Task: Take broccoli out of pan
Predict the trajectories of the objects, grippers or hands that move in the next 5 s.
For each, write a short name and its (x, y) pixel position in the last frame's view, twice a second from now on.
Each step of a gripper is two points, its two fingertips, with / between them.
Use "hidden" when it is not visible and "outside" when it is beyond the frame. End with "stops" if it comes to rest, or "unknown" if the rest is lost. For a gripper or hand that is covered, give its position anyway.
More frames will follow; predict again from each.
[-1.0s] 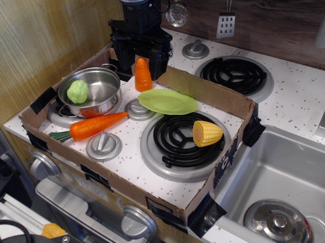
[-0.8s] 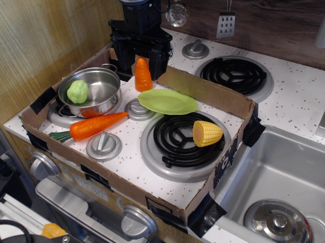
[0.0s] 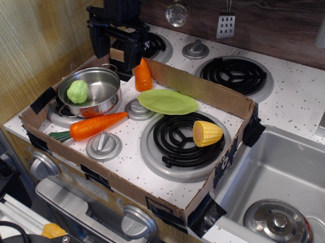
green toy broccoli: (78, 92) (78, 92) (78, 92) (76, 91) (76, 91) (81, 90) (82, 90) (80, 92) (81, 66) (106, 88) (132, 109)
black robot gripper: (101, 57)/(131, 68) (73, 68)/(104, 78) (70, 82)/(100, 92) (70, 85)/(99, 95) (66, 79)/(94, 91) (70, 89)/(99, 97) (73, 92)/(94, 99) (72, 93)/(91, 100) (73, 68)/(93, 76) (95, 91)/(120, 96) (118, 114)/(146, 116)

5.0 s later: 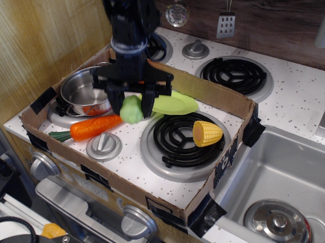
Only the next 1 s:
green toy broccoli: (132, 109) (133, 136) (136, 160)
black robot gripper: (118, 114)/(146, 116) (119, 141)/(148, 143) (110, 150)/(149, 153)

